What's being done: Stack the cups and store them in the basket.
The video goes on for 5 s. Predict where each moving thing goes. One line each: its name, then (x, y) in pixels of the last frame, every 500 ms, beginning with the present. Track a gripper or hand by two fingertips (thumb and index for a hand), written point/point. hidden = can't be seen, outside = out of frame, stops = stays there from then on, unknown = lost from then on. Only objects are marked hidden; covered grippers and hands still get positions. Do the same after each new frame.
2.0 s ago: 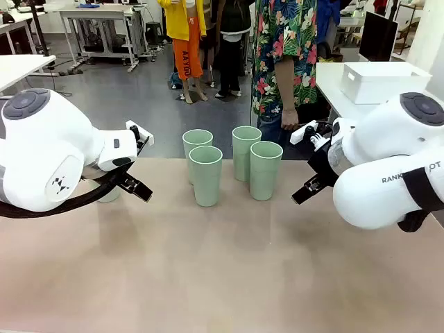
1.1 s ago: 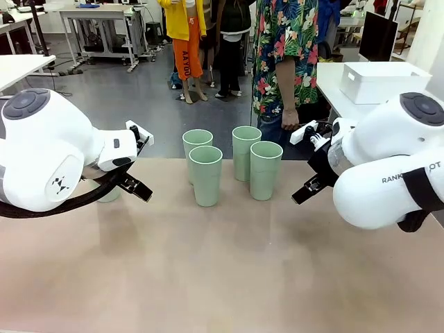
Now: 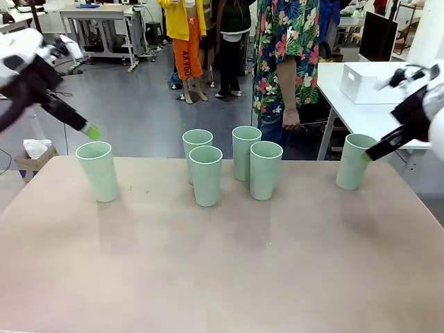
hand on the right: (284, 127)/(290, 130) (284, 127)/(290, 130) (284, 127)/(290, 130) (284, 127)/(290, 130) (284, 127)/(290, 130) (284, 127)/(290, 130) (284, 127)/(290, 130) (284, 127)/(290, 130) (284, 127)/(290, 130) (280, 126)/(285, 128) (273, 123)/(278, 126)
robot's left gripper: (93, 135)/(80, 122) (26, 123)/(30, 107) (25, 125)/(29, 109) outside/(11, 90) outside outside outside stops
robot's right gripper: (391, 140)/(365, 156) (412, 128)/(388, 143) (413, 126)/(390, 142) (429, 90)/(412, 101) outside outside outside stops

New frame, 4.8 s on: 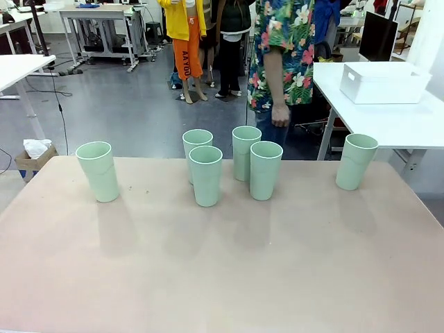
hand on the left: outside outside (225, 140)/(219, 142) (192, 144)/(188, 148) (188, 147)/(183, 151) (188, 148)/(183, 152) (186, 149)/(182, 154) (186, 151)/(182, 156) (187, 151)/(182, 156) (188, 149)/(184, 154) (190, 148)/(185, 152)
hand on the right: (273, 123)/(278, 126) outside outside (268, 130)/(271, 133) (267, 138)/(271, 141) (268, 140)/(272, 144) (266, 140)/(269, 143) (265, 138)/(268, 142) (265, 138)/(268, 142) (268, 141)/(272, 145) (271, 143)/(275, 147)

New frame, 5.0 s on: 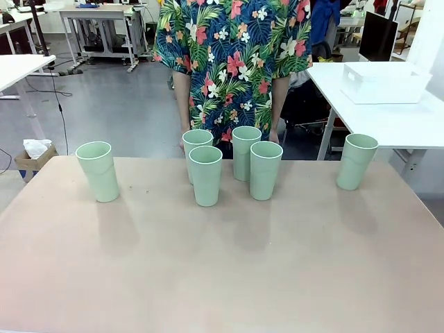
robot's left gripper: outside outside/(11, 108) (12, 135)/(33, 122) (28, 155)/(48, 139) (31, 158)/(51, 142) (44, 169)/(62, 153) (55, 175)/(73, 158) (59, 177)/(77, 160) (61, 175)/(78, 157) (67, 176)/(84, 159) (77, 177)/(93, 160)
robot's right gripper: outside outside (433, 122)/(441, 130) (410, 137)/(418, 146) (407, 141)/(416, 150) (391, 152)/(401, 162) (379, 161)/(391, 172) (368, 155)/(378, 166) (365, 155)/(373, 166) (363, 154)/(371, 165) (359, 155)/(366, 166)

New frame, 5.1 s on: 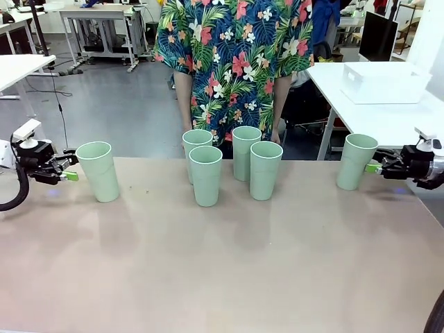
robot's left gripper: (78, 177)/(94, 160) (83, 179)/(100, 161) (89, 181)/(105, 164) (95, 180)/(110, 162) (101, 181)/(115, 163) (105, 182)/(119, 164) (112, 179)/(122, 166) (110, 180)/(122, 164) (108, 173)/(121, 157) (101, 162)/(116, 141) (107, 187)/(122, 163)
robot's right gripper: (358, 155)/(365, 166) (358, 156)/(365, 167) (358, 158)/(364, 169) (353, 157)/(360, 168) (346, 158)/(352, 169) (341, 158)/(347, 169) (340, 159)/(344, 167) (341, 158)/(346, 168) (339, 154)/(344, 165) (336, 149)/(339, 164) (341, 158)/(343, 174)

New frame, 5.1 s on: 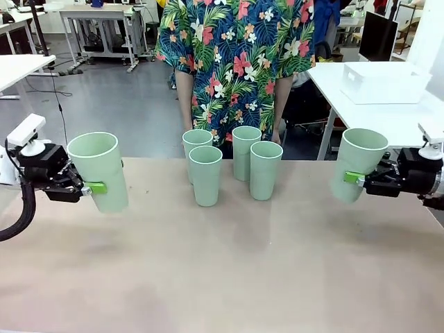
light green plastic cup: (198, 156) (198, 156) (198, 156) (198, 156) (198, 156) (198, 156) (198, 156) (171, 112) (103, 37) (98, 82) (94, 126)
light green plastic cup: (246, 153) (246, 153) (246, 153) (246, 153) (246, 153) (246, 153) (246, 153) (276, 101) (359, 59) (363, 91) (366, 124)
hand on the left: (194, 147)/(189, 151) (194, 147)/(189, 151) (194, 147)/(189, 151) (194, 147)/(189, 151) (197, 139)/(181, 148) (212, 126)/(175, 139) (210, 133)/(181, 137) (187, 98)/(146, 89) (131, 31)/(71, 3) (126, 69)/(65, 50) (121, 107)/(58, 96)
hand on the right: (273, 144)/(277, 148) (273, 144)/(277, 148) (273, 144)/(277, 148) (273, 144)/(277, 148) (262, 139)/(278, 147) (233, 126)/(267, 136) (237, 128)/(264, 137) (273, 78)/(302, 84) (332, 45)/(390, 24) (337, 74)/(399, 57) (343, 103)/(408, 89)

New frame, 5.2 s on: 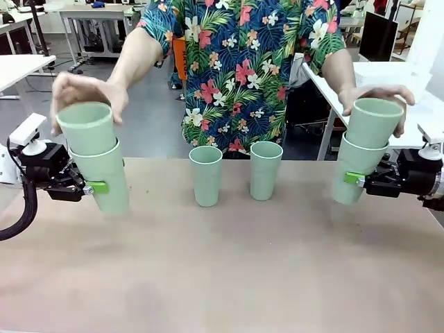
light green plastic cup: (206, 176) (206, 176) (206, 176) (200, 142) (133, 64) (83, 52) (79, 92) (86, 122) (87, 128) stops
light green plastic cup: (265, 170) (265, 170) (264, 170) (293, 120) (357, 75) (387, 78) (383, 102) (376, 120) (374, 124) stops
hand on the left: (119, 123)/(55, 114) (152, 89)/(103, 69) (212, 147)/(190, 172) (193, 114)/(180, 132) (145, 42)/(105, 42) (113, 41)/(55, 9) (108, 81)/(48, 29) (114, 104)/(47, 65) (125, 98)/(79, 71) (144, 98)/(123, 85) (182, 143)/(171, 144)
hand on the right: (345, 114)/(412, 102) (318, 104)/(359, 81) (260, 143)/(284, 157) (291, 94)/(321, 110) (336, 57)/(395, 43) (360, 66)/(431, 36) (359, 86)/(430, 61) (351, 100)/(423, 85) (349, 106)/(394, 98) (338, 117)/(354, 116) (294, 153)/(301, 157)

